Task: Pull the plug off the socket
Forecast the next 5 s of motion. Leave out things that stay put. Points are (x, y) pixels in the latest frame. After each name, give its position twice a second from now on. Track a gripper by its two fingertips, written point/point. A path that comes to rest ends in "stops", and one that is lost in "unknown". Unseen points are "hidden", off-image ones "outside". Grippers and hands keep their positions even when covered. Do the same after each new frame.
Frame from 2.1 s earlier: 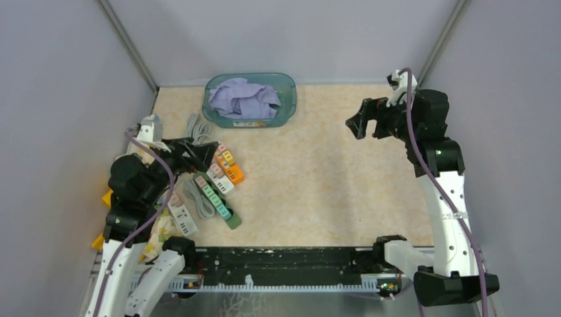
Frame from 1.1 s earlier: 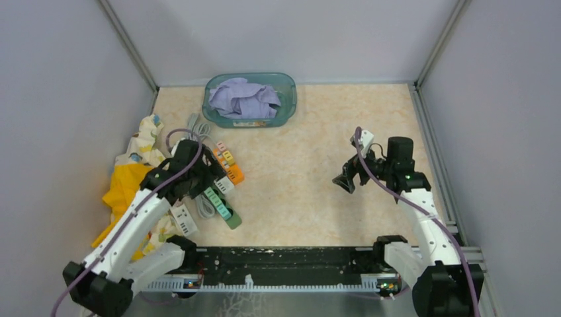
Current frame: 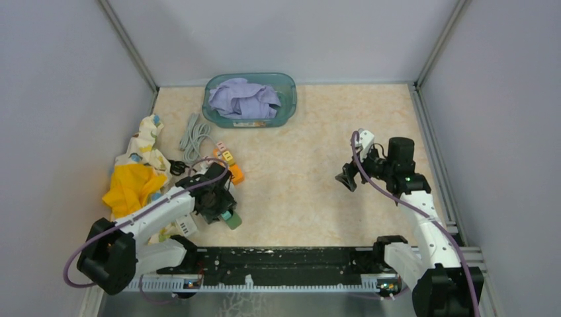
green power strip: (216, 200) (213, 199) (197, 183) (204, 164) (231, 151) (240, 139) (250, 136) (264, 180) (281, 228) stops
pink plug: hidden hidden hidden hidden (250, 125) (259, 130) (267, 133) hidden (287, 207) stops
orange power strip: (229, 166) (229, 166) (233, 162) (239, 156) (246, 151) (252, 150) stops
white power strip: (217, 175) (217, 175) (222, 172) (227, 171) (229, 172) (238, 172) (245, 172) stops
coiled grey cable: (195, 136) (195, 136) (198, 132) hidden hidden hidden (213, 140) stops
robot's left gripper: (218, 218)/(233, 207) (223, 217)/(233, 209) (202, 189)/(214, 183) (200, 154)/(213, 148) (232, 147)/(244, 144) (246, 135)/(259, 135) (241, 101)/(254, 104) (279, 150)/(279, 150) (273, 168)/(278, 170) (259, 211)/(281, 205) (267, 203)/(286, 199)

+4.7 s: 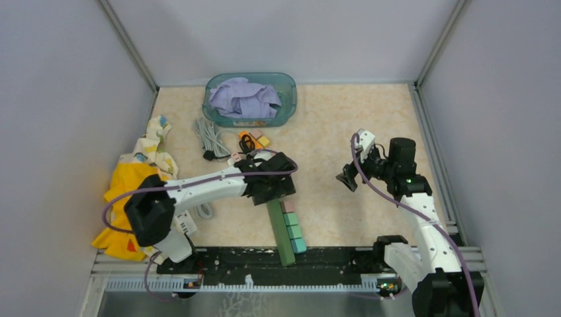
green power strip: (281, 228) (282, 228) (279, 218) (282, 199) (298, 182) (303, 179) (307, 179) (320, 191) (321, 192) (320, 197) (320, 202)
pink plug: (287, 207) (289, 205) (283, 197) (281, 182) (293, 165) (295, 162) (297, 164) (306, 175) (304, 178) (304, 188) (304, 200)
white power strip: (243, 173) (243, 173) hidden hidden (243, 173) (243, 173) (244, 175) (245, 175) (246, 175) (241, 182) (235, 190)
robot's left gripper: (266, 201)/(290, 193) (268, 201)/(280, 199) (268, 194)/(276, 192) (267, 168)/(273, 166) (279, 155)/(284, 151) (282, 154)/(286, 150) (272, 158)/(288, 155) (236, 165)/(257, 174) (248, 178)/(267, 191) (255, 186)/(270, 204) (273, 201)/(281, 225)
robot's right gripper: (337, 176)/(353, 156) (337, 175)/(353, 155) (335, 177)/(349, 157) (323, 182)/(330, 162) (304, 191)/(313, 172) (302, 193)/(308, 181) (309, 192)/(314, 179) (308, 164)/(308, 163) (315, 195)/(321, 174) (321, 198)/(325, 188) (325, 207)/(322, 196)

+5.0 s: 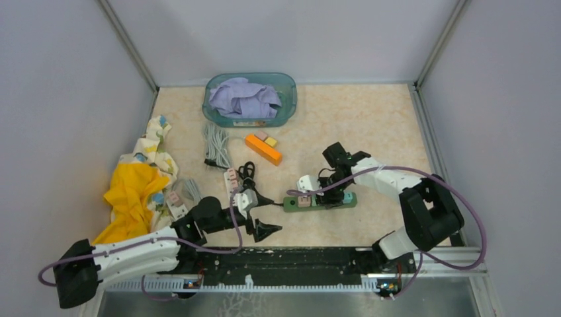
robot's left gripper: (274, 203)/(282, 227) (280, 204)/(287, 229) (293, 195)/(298, 218) (298, 192)/(300, 213) (294, 197)/(296, 215) (293, 199)/(296, 212) stops
robot's right gripper: (325, 207)/(322, 196) (323, 206)/(317, 185) (326, 200)/(323, 175) (325, 205)/(322, 182) (320, 207)/(317, 188) (305, 211)/(301, 194) (302, 208)/(300, 198) stops

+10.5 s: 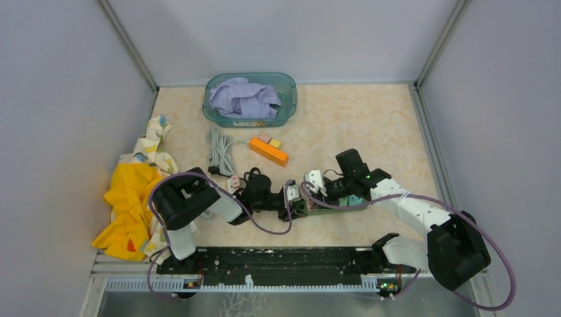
pink plug: (313, 202) (314, 199) (316, 193) (326, 168) (331, 153) (336, 146) (340, 141) stops
robot's left gripper: (304, 201)/(306, 213) (303, 203)/(305, 215) (302, 203)/(304, 215) (300, 203)/(302, 215) (292, 195)/(298, 217) (280, 189)/(288, 213) (270, 191)/(280, 212) (270, 192)/(280, 213) (275, 191)/(284, 211) (275, 190)/(283, 208) (283, 187)/(290, 202)
robot's right gripper: (310, 206)/(309, 200) (307, 204)/(307, 198) (313, 198)/(312, 192) (327, 162)/(329, 157) (332, 148)/(335, 144) (342, 131)/(346, 130) (340, 129)/(343, 130) (342, 131)/(357, 132) (344, 138)/(360, 125) (334, 155)/(341, 139) (329, 166)/(333, 146)

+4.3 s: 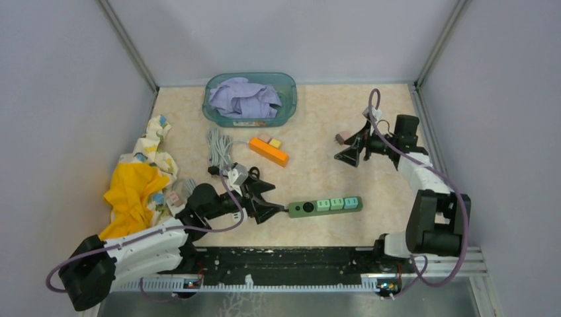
robot's left gripper: (275, 187)/(284, 206) (281, 190)/(287, 205) (282, 185)/(288, 202) (269, 189)/(277, 205) (263, 190)/(274, 205) (262, 191)/(273, 207) (265, 194)/(275, 212) (278, 205)/(285, 229) (291, 198)/(298, 223) (299, 200)/(305, 219) (302, 204)/(306, 218)
robot's right gripper: (335, 155)/(344, 142) (332, 163)/(336, 145) (322, 174)/(326, 152) (320, 192)/(320, 165) (315, 203)/(312, 183) (319, 208)/(317, 194) (320, 208)/(318, 201) (317, 209)/(315, 203) (314, 211)/(312, 204) stops

